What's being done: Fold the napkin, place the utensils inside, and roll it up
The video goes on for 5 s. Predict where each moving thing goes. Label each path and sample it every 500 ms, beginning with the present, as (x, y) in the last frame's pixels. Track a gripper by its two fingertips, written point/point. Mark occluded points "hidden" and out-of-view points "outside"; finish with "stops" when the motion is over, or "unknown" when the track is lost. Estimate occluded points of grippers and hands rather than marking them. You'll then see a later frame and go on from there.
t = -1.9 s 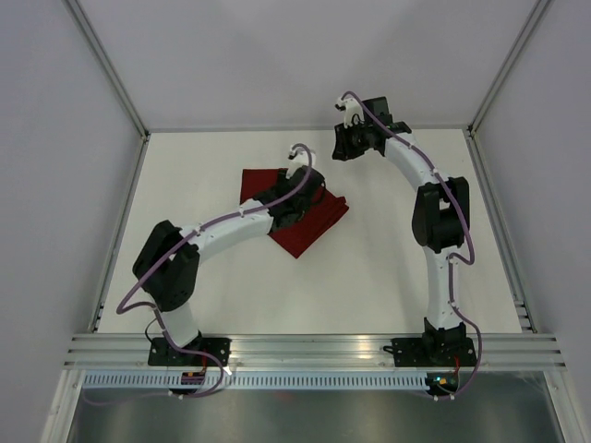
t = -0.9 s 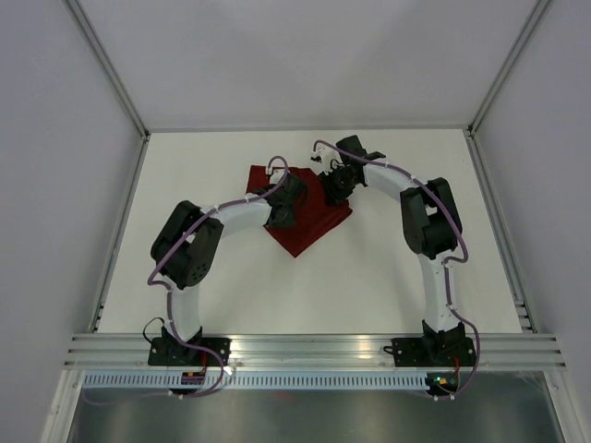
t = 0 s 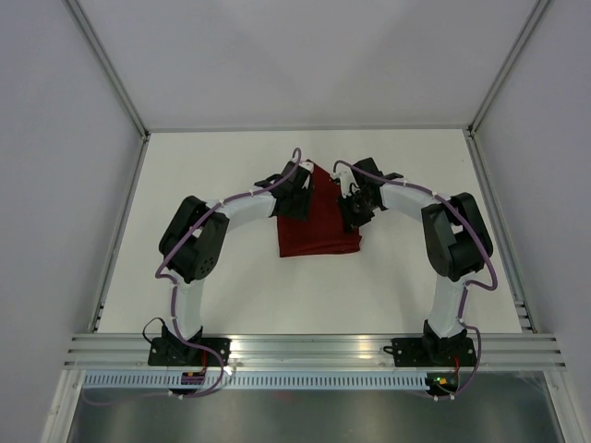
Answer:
robot's left gripper: (293, 213)/(306, 216) (293, 197)/(309, 207) (303, 239)/(312, 256) (320, 240)/(326, 260) (322, 248)/(324, 267) (320, 246)/(320, 259) (324, 246)/(323, 253) (326, 248)/(326, 248) (331, 254)/(331, 254) stops
robot's right gripper: (346, 230)/(349, 229) (344, 212)/(352, 209) (376, 182)/(384, 182) (386, 186)/(393, 185) (393, 183)/(400, 182) (393, 181)/(399, 181) (393, 179)/(399, 178) (393, 179)/(399, 178) (394, 178)/(400, 178) (399, 181)/(405, 180) (395, 200)/(400, 194)

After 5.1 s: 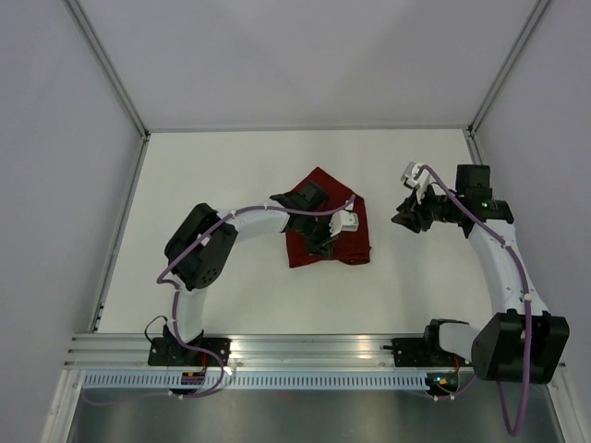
robot's left gripper: (331, 257)/(331, 257) (332, 257)/(332, 257) (332, 258)/(332, 258) (332, 260)/(332, 260) (330, 259)/(330, 259) (329, 249)/(330, 251) (308, 202)/(310, 204) (280, 183)/(284, 184) (314, 209)/(320, 217) (333, 246)/(336, 254) (340, 253)/(341, 261)
robot's right gripper: (391, 218)/(396, 209) (355, 261)/(356, 248) (340, 263)/(340, 248) (333, 263)/(333, 248) (332, 257)/(332, 253) (332, 254)/(332, 254) (335, 254)/(335, 254) (338, 250)/(338, 250) (336, 246)/(336, 246) stops

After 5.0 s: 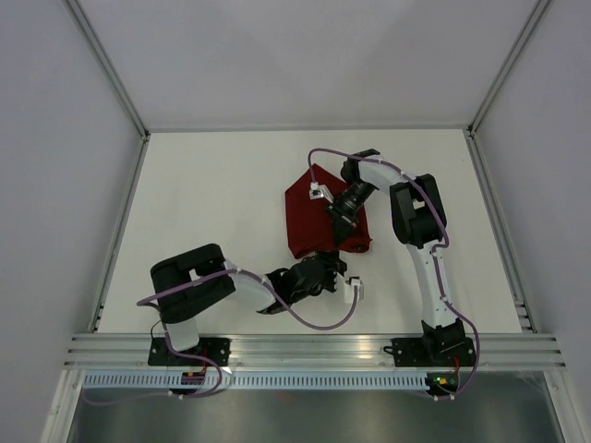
dark red napkin: (326, 214) (326, 214) (327, 213) (329, 211) (330, 211) (330, 212) (330, 212) (331, 218) (332, 225) (334, 231) (335, 236)
robot's left gripper: (340, 252)/(340, 261) (334, 244)/(334, 253) (332, 245)/(332, 249) (333, 243)/(333, 246) (333, 243)/(333, 245) (332, 243)/(332, 245) (332, 244)/(332, 246) (336, 253)/(336, 254) (336, 260)/(336, 260) (338, 266)/(338, 266) (337, 270)/(337, 270)
robot's right gripper: (335, 244)/(335, 244) (335, 244)/(335, 244) (335, 244)/(335, 244) (336, 241)/(336, 241) (336, 241)/(336, 241) (335, 242)/(336, 240) (334, 232)/(338, 224) (369, 181)/(380, 175) (385, 200)/(396, 185) (357, 269)/(358, 247) (343, 279)/(341, 259)

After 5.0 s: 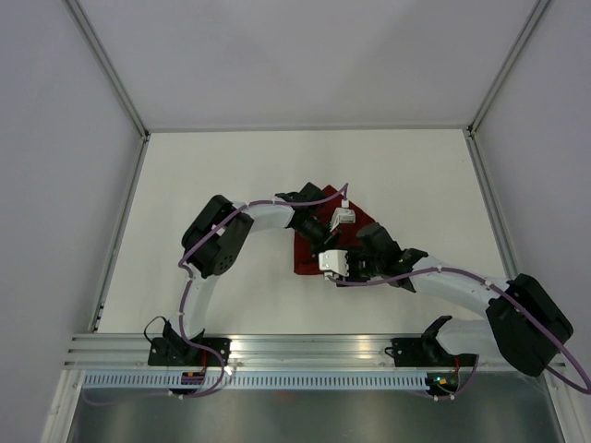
robot's left gripper: (337, 270)/(337, 270) (337, 271)/(337, 271) (337, 271)/(337, 271) (335, 268)/(336, 269) (320, 229)/(322, 231) (276, 186)/(284, 190) (323, 231)/(328, 241) (337, 268)/(337, 279) (336, 260)/(337, 271) (339, 265)/(339, 265) (340, 265)/(340, 265)
robot's right gripper: (342, 276)/(340, 258) (341, 275)/(340, 264) (339, 278)/(338, 269) (338, 271)/(338, 271) (338, 270)/(338, 270) (339, 268)/(339, 267) (339, 267)/(339, 267) (339, 266)/(339, 266) (339, 266)/(339, 266) (342, 266)/(342, 265) (349, 227)/(354, 220)

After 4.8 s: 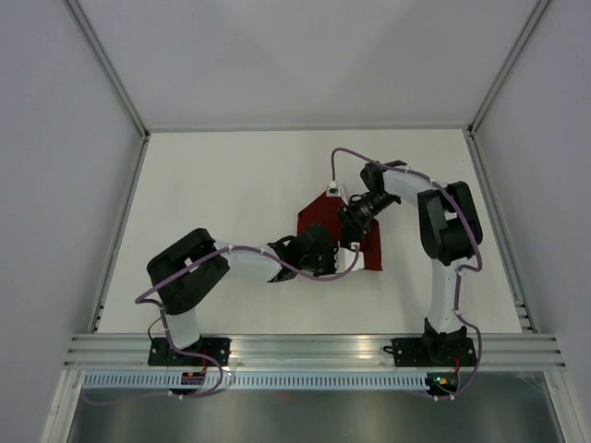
dark red napkin: (338, 234) (338, 237) (337, 240) (336, 240) (336, 240) (341, 237) (347, 237) (349, 238) (352, 237) (357, 236) (359, 237)
robot's left gripper: (340, 265)/(340, 265) (341, 263)/(341, 263) (338, 270)/(338, 270) (338, 271)/(338, 271) (330, 250)/(331, 252) (291, 199)/(295, 201) (320, 228)/(324, 234) (342, 257)/(344, 266) (346, 260)/(347, 269) (354, 261)/(354, 261) (357, 262)/(357, 262)
robot's right gripper: (340, 248)/(342, 243) (367, 219)/(374, 211) (348, 277)/(350, 262) (340, 271)/(341, 268) (339, 270)/(339, 267) (343, 263)/(343, 261) (349, 260)/(349, 259) (351, 261)/(351, 260) (351, 262)/(351, 261) (355, 260)/(356, 253) (385, 223)/(393, 217)

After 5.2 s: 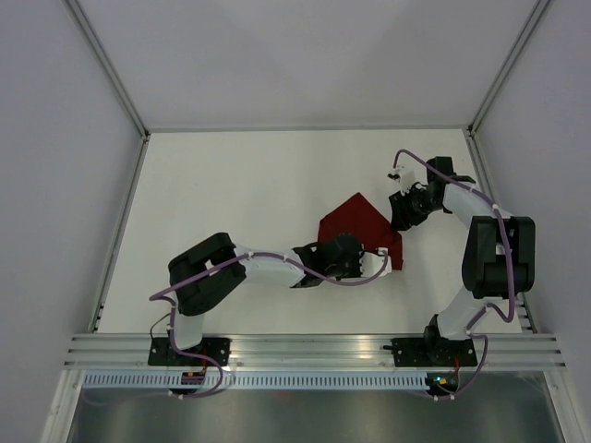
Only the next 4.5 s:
robot's left gripper: (358, 262)/(358, 262) (359, 265)/(359, 265) (366, 265)/(366, 265) (366, 263)/(366, 263) (367, 265)/(367, 265) (367, 264)/(367, 264) (366, 263)/(366, 263) (364, 260)/(366, 262) (346, 235)/(349, 236) (314, 202)/(320, 203)
robot's right gripper: (392, 228)/(400, 222) (397, 240)/(398, 239) (393, 230)/(393, 230) (390, 221)/(395, 219) (397, 199)/(410, 191) (390, 252)/(396, 236) (371, 275)/(373, 258) (371, 265)/(371, 262) (367, 257)/(368, 254) (368, 249)/(368, 246)

